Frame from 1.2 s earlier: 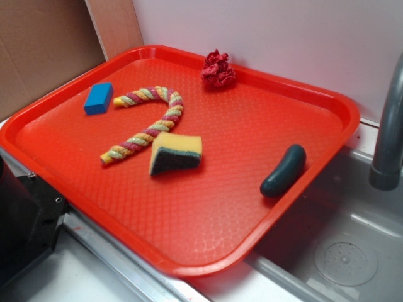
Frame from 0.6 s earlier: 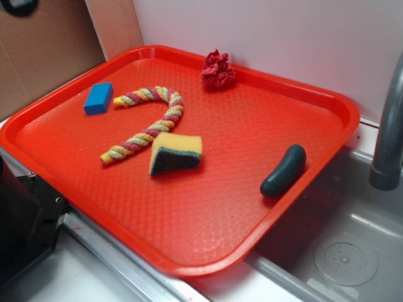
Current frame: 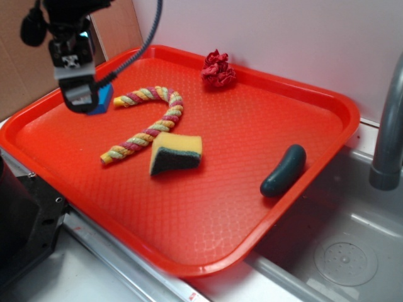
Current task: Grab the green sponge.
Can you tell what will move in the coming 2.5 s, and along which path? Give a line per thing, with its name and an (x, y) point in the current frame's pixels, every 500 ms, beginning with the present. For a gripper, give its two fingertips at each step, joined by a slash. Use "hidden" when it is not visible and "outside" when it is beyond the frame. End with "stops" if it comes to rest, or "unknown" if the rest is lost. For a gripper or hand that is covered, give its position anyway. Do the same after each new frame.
yellow and green sponge: (176, 154) (176, 154) (176, 154) (176, 154) (177, 154) (154, 119)
robot's right gripper: (92, 65)/(94, 103) (115, 101)/(125, 137) (134, 130)/(152, 165) (151, 151)/(166, 186) (159, 161)/(170, 183) (136, 141)/(145, 151)

